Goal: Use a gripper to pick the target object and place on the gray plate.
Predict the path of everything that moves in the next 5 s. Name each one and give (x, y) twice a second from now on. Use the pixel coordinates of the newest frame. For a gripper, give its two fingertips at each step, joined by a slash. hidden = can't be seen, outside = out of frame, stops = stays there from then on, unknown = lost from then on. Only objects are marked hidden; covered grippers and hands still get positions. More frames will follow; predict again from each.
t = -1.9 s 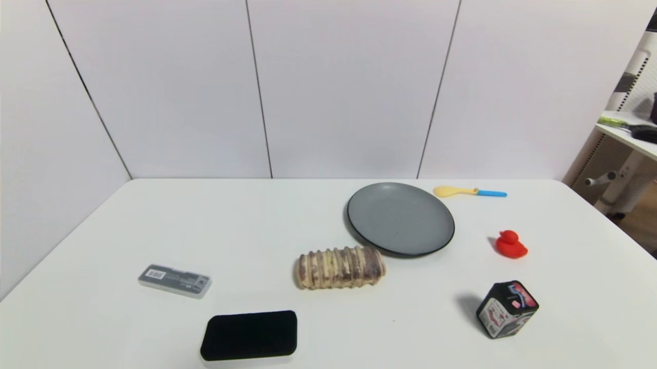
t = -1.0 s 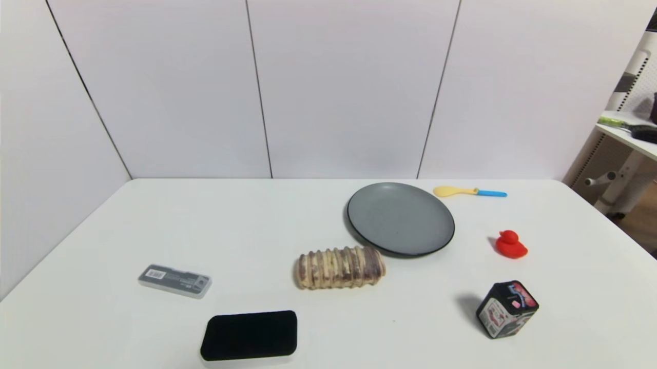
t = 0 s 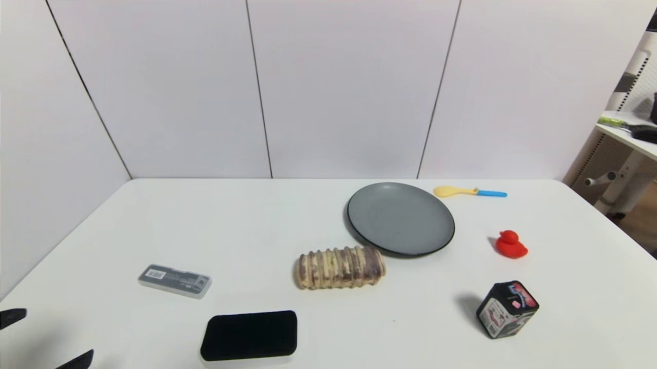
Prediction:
black and white board eraser: (249, 338) (249, 338) (249, 338) (249, 338) (249, 338) (249, 338) (249, 338) (249, 338) (250, 338) (255, 329) (265, 305)
robot's left gripper: (7, 319)/(73, 359) (143, 253)/(175, 311) (230, 269)/(224, 339) (251, 283)/(235, 355) (252, 298)/outside (260, 303)/outside (264, 301)/outside (263, 307)/outside (262, 317)/(259, 366) (262, 321)/(260, 362) (269, 294)/(268, 334)

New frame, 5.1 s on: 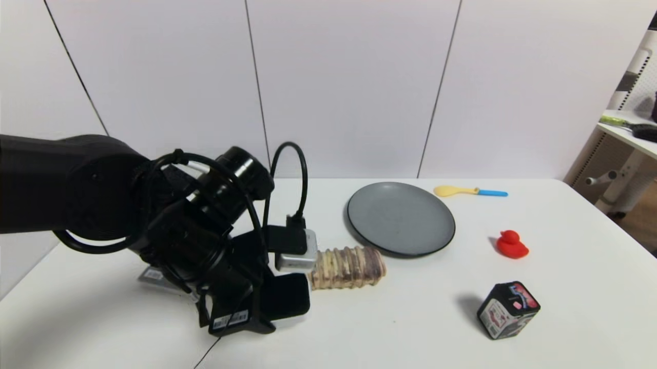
black and white board eraser: (267, 301) (330, 204) (371, 180) (379, 187) (387, 194) (396, 201) (401, 204) (407, 207) stops
robot's left gripper: (273, 286)/(272, 325) (326, 190)/(333, 220) (371, 167)/(380, 192) (391, 176)/(400, 200) (391, 183)/(400, 206) (391, 188)/(400, 211) (390, 188)/(401, 217) (387, 174)/(401, 212) (301, 157)/(317, 211) (77, 248)/(120, 316) outside

